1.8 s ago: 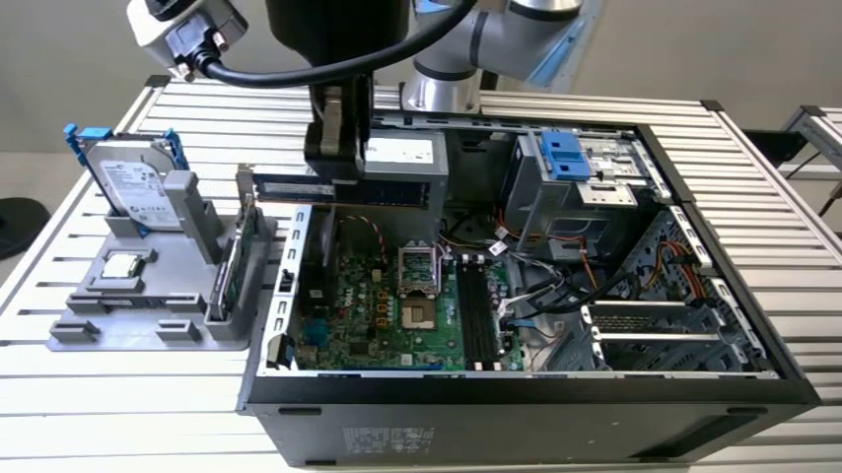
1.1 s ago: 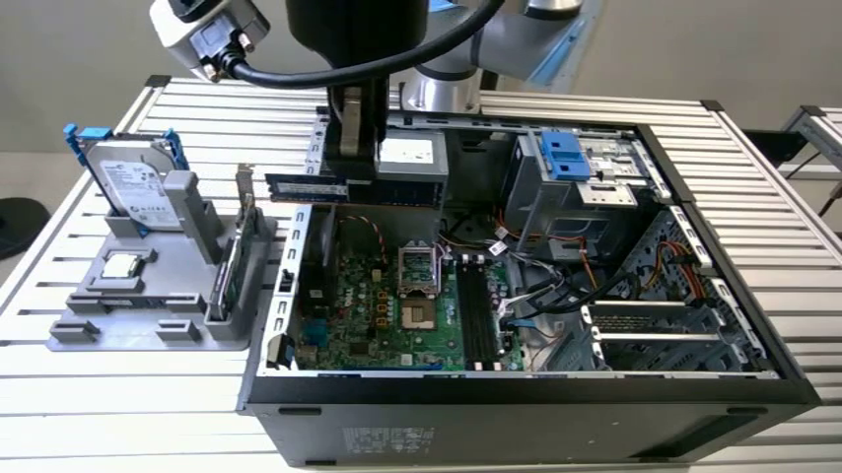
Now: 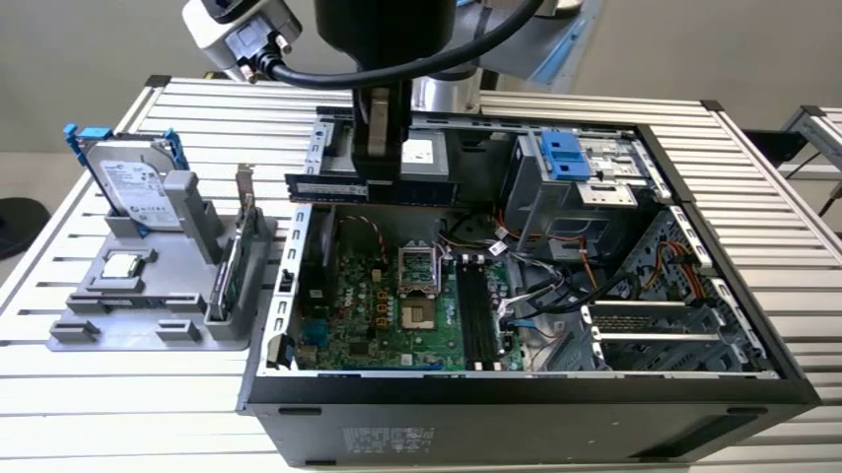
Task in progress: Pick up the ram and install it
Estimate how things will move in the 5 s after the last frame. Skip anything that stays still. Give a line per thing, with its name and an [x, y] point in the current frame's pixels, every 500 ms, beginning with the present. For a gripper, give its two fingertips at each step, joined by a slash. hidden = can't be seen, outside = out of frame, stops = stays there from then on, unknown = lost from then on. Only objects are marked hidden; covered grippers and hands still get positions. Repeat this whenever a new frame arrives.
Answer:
RAM stick: [372, 191] [381, 191] [389, 191] [397, 192] [406, 192] [416, 192] [424, 193] [432, 193] [440, 193] [447, 193] [455, 193]
gripper: [378, 196]/[378, 196] [387, 196]/[387, 196] [395, 196]/[395, 196] [404, 196]/[404, 196] [412, 196]/[412, 196] [420, 196]/[420, 196] [429, 196]/[429, 196] [437, 197]/[437, 197] [445, 197]/[445, 197] [452, 197]/[452, 197] [460, 197]/[460, 197]

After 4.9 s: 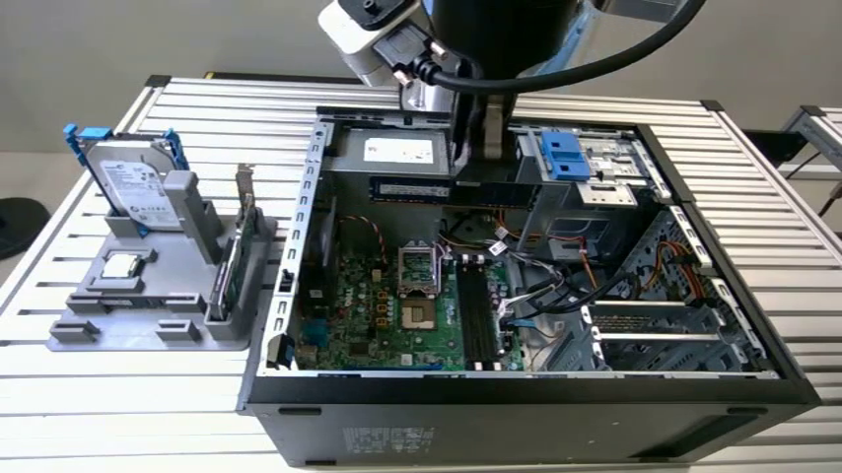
RAM stick: [454, 193] [460, 193] [466, 193] [472, 193] [477, 193] [482, 193] stops
gripper: [459, 197]/[459, 197] [466, 197]/[466, 197] [472, 197]/[472, 197] [477, 197]/[477, 197] [482, 197]/[482, 197] [486, 197]/[486, 197] stops

